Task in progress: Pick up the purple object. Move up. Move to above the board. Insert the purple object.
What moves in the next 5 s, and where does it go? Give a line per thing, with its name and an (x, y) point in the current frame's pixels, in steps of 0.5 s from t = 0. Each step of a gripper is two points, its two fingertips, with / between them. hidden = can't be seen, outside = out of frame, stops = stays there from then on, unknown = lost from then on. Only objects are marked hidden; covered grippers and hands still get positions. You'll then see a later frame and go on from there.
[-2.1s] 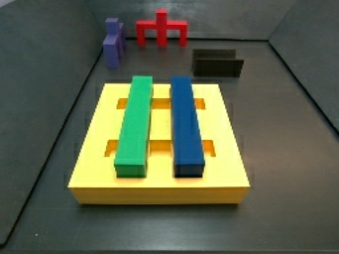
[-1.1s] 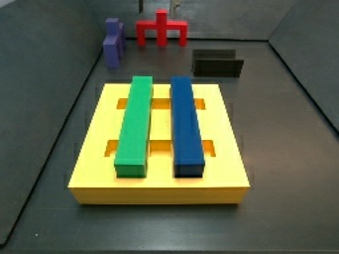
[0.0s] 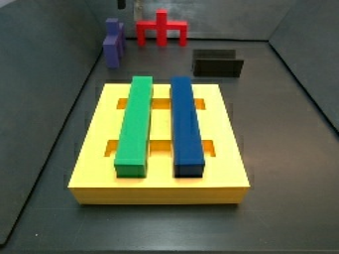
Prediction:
purple three-legged block: (114, 42) (114, 42) (114, 42) (114, 42) (114, 42) (114, 42) (115, 42) (115, 42) (117, 40) (116, 31) (114, 19)
robot gripper: (122, 9)/(138, 21) (117, 7)/(125, 20) (116, 10)/(116, 23) (115, 17)/(109, 30) (115, 20)/(110, 32) (116, 23)/(111, 34) (116, 24)/(113, 32) (117, 24)/(115, 30) (118, 22)/(116, 28) (117, 12)/(115, 18) (115, 0)/(113, 5)

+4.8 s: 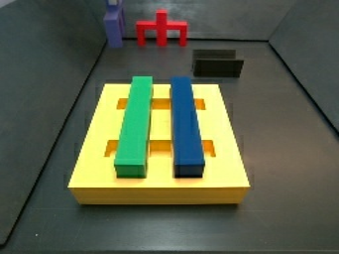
purple three-legged block: (114, 19) hidden hidden hidden hidden (162, 1) (160, 13) (157, 63) (158, 100) (157, 107) (156, 113)
robot gripper: (115, 0)/(113, 5) outside outside outside outside outside outside (135, 48)/(176, 47) (137, 82)/(176, 80) (136, 91)/(173, 89) (136, 97)/(172, 95)

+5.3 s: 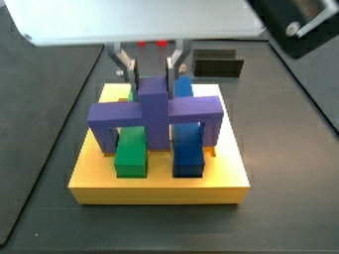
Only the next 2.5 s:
purple three-legged block: (155, 117) (154, 123) (156, 125) (157, 128) (158, 131) (158, 135)
robot gripper: (136, 101)/(171, 99) (136, 109)/(170, 107) (140, 110)/(172, 109) (141, 114)/(173, 112) (142, 118)/(174, 117) (143, 122)/(174, 121)

